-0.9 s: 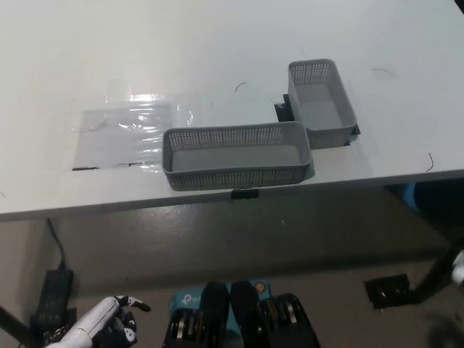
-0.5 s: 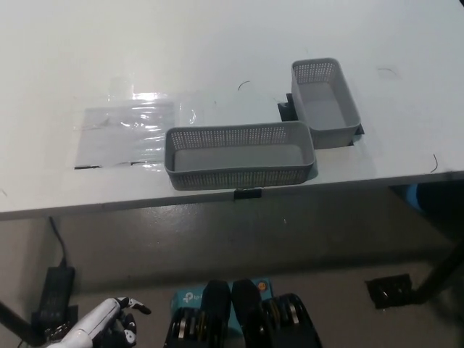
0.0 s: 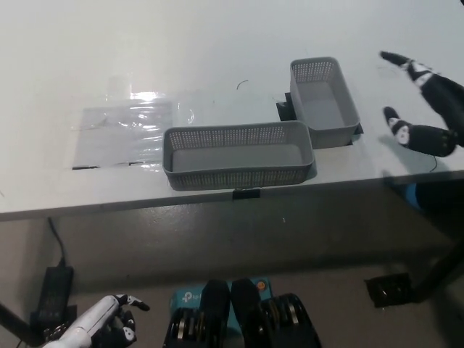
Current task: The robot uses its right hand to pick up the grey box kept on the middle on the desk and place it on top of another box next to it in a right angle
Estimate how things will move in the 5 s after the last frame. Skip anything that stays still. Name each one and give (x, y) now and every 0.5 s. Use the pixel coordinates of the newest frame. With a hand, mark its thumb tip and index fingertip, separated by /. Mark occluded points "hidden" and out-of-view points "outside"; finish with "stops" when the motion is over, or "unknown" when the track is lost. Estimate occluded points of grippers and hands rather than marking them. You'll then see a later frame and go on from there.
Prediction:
short grey perforated basket: (324, 102) (325, 102) (325, 102) (325, 102) (328, 98) (339, 102) (331, 91) (340, 90) (358, 53) (320, 28) (284, 48)
left robot hand: (128, 312)/(149, 309) (128, 315)/(149, 311) (128, 309)/(148, 307) (128, 302)/(149, 299) (130, 301)/(151, 302) (132, 302)/(153, 300) (137, 306)/(153, 302) (135, 316)/(151, 305) (133, 316)/(148, 304) (130, 315)/(146, 306) (127, 311)/(145, 303)
right robot hand: (387, 109)/(381, 54) (334, 104)/(321, 62) (317, 118)/(303, 83) (321, 141)/(304, 111) (334, 148)/(316, 123) (331, 143)/(321, 124) (325, 135)/(312, 125) (331, 139)/(323, 119) (339, 104)/(336, 80) (305, 83)/(300, 51) (273, 100)/(266, 69)

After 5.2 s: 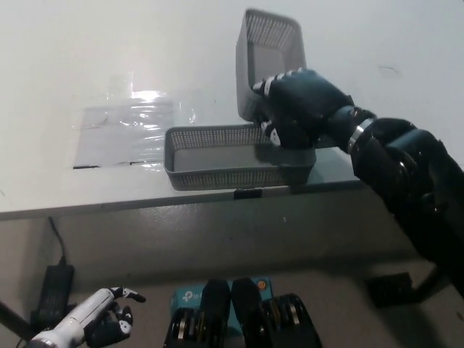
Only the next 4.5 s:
short grey perforated basket: (271, 68) (277, 115) (269, 127) (262, 129) (263, 131) (252, 132) (252, 132) (253, 128) (254, 128) (250, 129)
left robot hand: (127, 308)/(144, 300) (123, 299)/(144, 294) (124, 299)/(146, 295) (126, 302)/(147, 298) (125, 301)/(146, 298) (125, 301)/(146, 305) (123, 311)/(144, 319) (124, 314)/(142, 325) stops
right robot hand: (260, 117)/(254, 88) (268, 156)/(258, 132) (260, 168)/(250, 145) (253, 173)/(243, 151) (258, 181)/(242, 158) (262, 191)/(229, 159) (265, 183)/(229, 149) (271, 155)/(232, 117) (317, 162)/(274, 119) outside

